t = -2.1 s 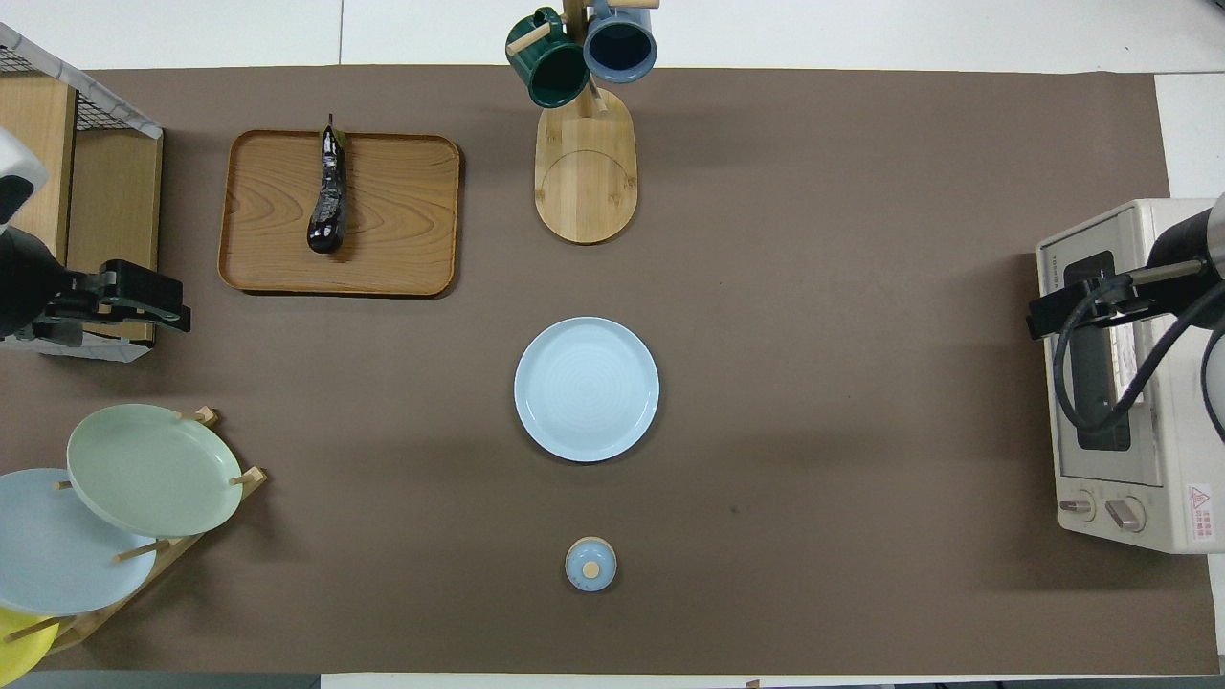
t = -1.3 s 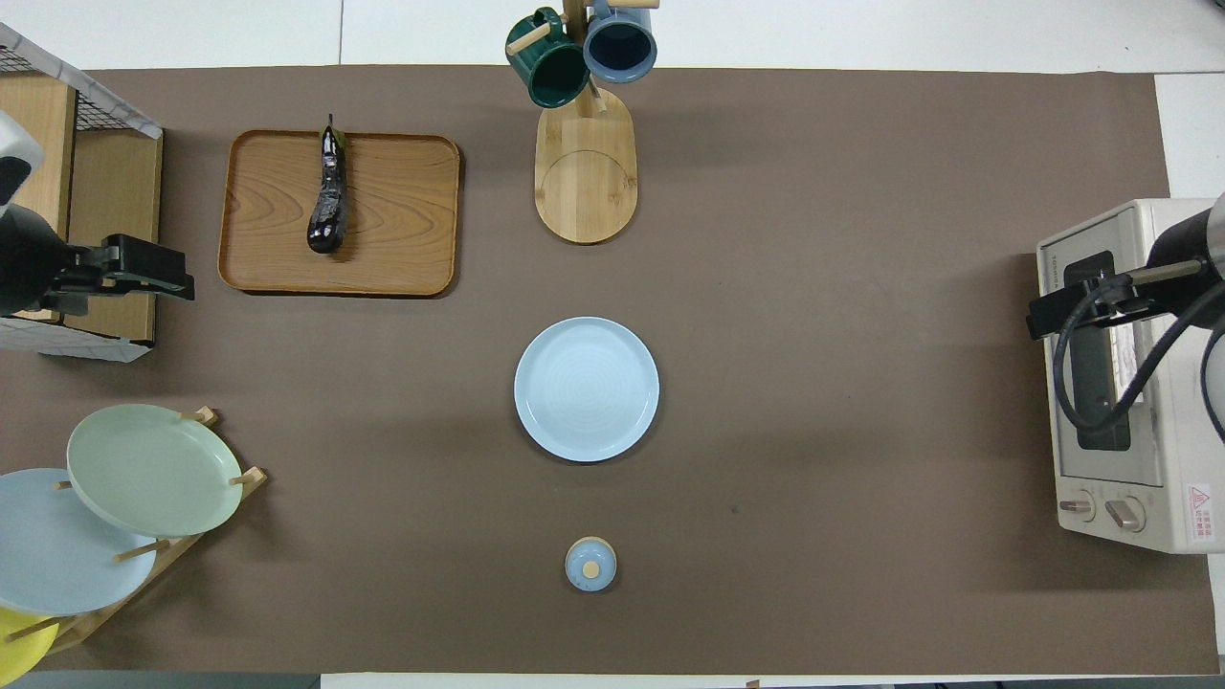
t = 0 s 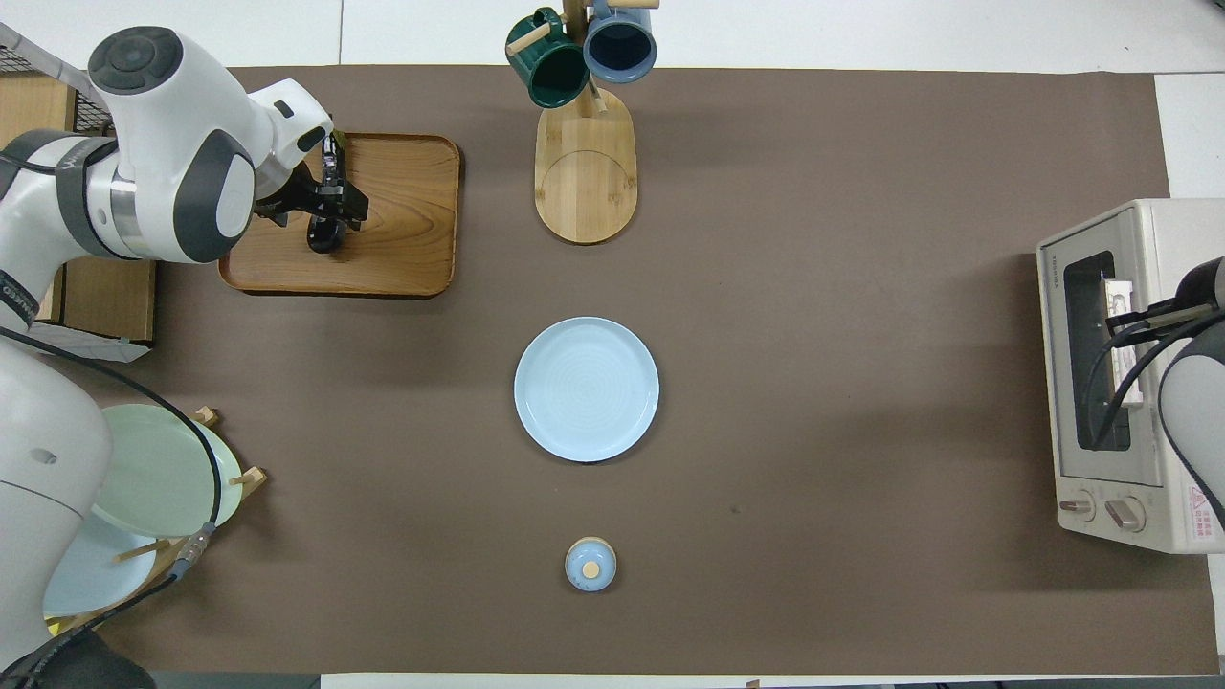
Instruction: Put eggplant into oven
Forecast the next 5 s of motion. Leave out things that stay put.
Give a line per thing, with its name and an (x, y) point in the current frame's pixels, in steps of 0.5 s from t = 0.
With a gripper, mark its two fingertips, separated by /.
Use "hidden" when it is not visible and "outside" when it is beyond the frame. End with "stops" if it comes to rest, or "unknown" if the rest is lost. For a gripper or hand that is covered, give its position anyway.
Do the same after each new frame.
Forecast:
dark purple eggplant: (327, 191) (327, 191) (327, 191) (319, 188) (307, 189) (421, 272) (529, 350) (574, 367) (589, 377) stops
oven door with glass window: (1099, 348) (1099, 348) (1099, 348) (1086, 349) (1046, 351) (1021, 354) (997, 358) stops
robot's left gripper: (351, 218)/(283, 216) (359, 227)/(294, 223) (359, 227)/(296, 223) (347, 225)/(318, 224) (318, 225)/(283, 228) (427, 330)/(389, 336) (560, 396)/(526, 397) (601, 404)/(570, 404) (605, 412)/(574, 412) (614, 404)/(550, 404) (499, 327)/(423, 331)
robot's right gripper: (1131, 330)/(1130, 330) (1139, 347)/(1138, 347) (1133, 351)/(1132, 351) (1129, 351)/(1129, 351) (1024, 349)/(1023, 349) (951, 351)/(950, 351) (920, 355)/(919, 355) (909, 358)/(909, 358) (894, 357)/(893, 357) (871, 349)/(843, 352) (730, 350)/(703, 353)

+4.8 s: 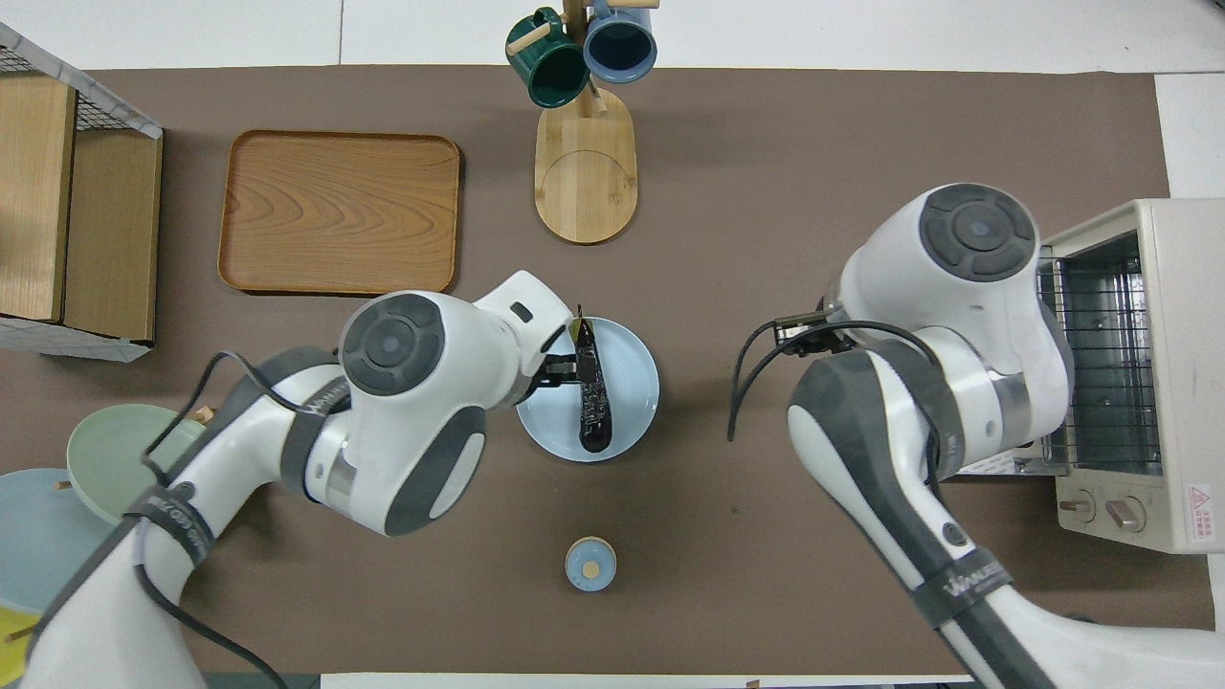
dark purple eggplant: (591, 387) (591, 387) (591, 387) (591, 387) (592, 389) (679, 377) (861, 336) hidden hidden hidden hidden
light blue plate: (586, 389) (586, 389) (586, 389) (586, 389) (588, 390) (671, 377) (855, 345) hidden (1079, 335) stops
robot's left gripper: (575, 369)/(503, 373) (396, 290)/(318, 294) (244, 271)/(157, 274) (177, 294)/(74, 294) (189, 299)/(87, 298) (169, 298)/(64, 300) (166, 298)/(61, 301) stops
robot's right gripper: (829, 345)/(800, 348) (621, 376)/(596, 379) (527, 420)/(505, 425) (529, 417)/(506, 422) (526, 420)/(520, 421) (582, 373)/(580, 374) (763, 340)/(760, 341) (945, 331)/(943, 332) (1017, 353)/(1015, 353) (1025, 355)/(1022, 356) (1027, 355)/(1019, 357)

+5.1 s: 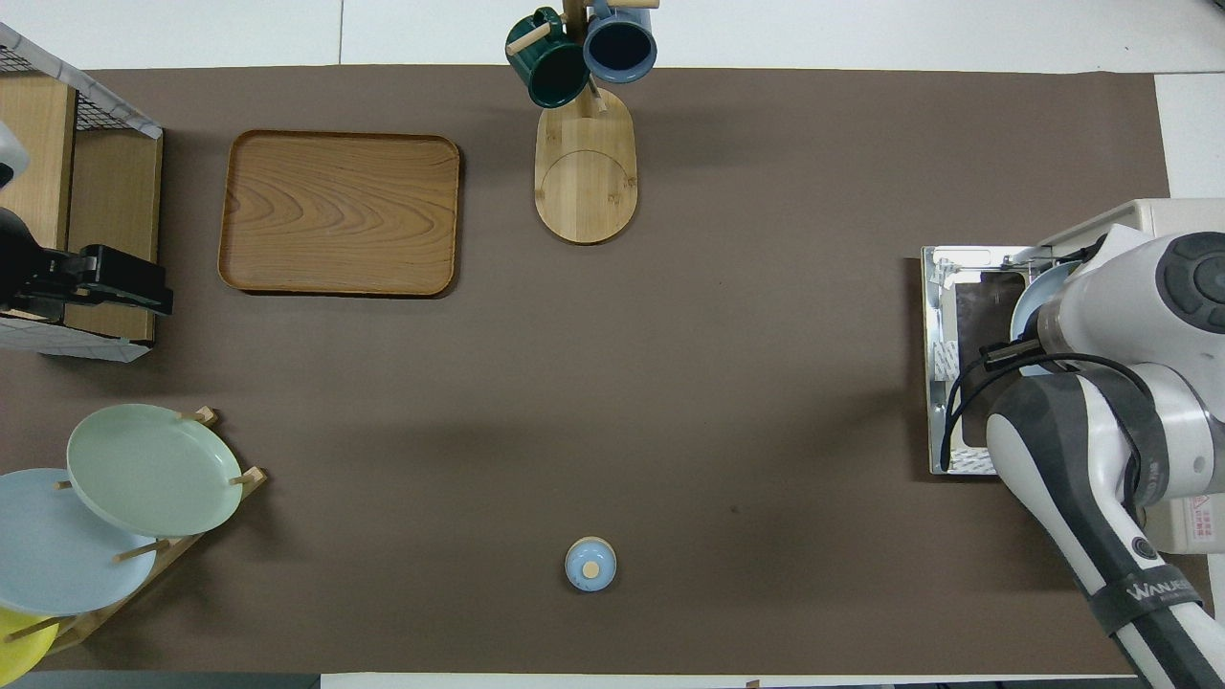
oven door with glass window: (992, 360) (992, 360) (992, 360) (992, 360) (992, 360) (994, 360) (1023, 354) (1092, 348) stops
robot's right gripper: (1021, 351)/(1012, 353) (938, 341)/(937, 341) (899, 347)/(898, 347) (894, 355)/(893, 355) (910, 354)/(909, 354) (915, 353)/(915, 353) (969, 329)/(968, 329) (1103, 317)/(1103, 317) (1120, 291)/(1119, 291) (1084, 291)/(1047, 301) (1118, 293)/(1016, 320)

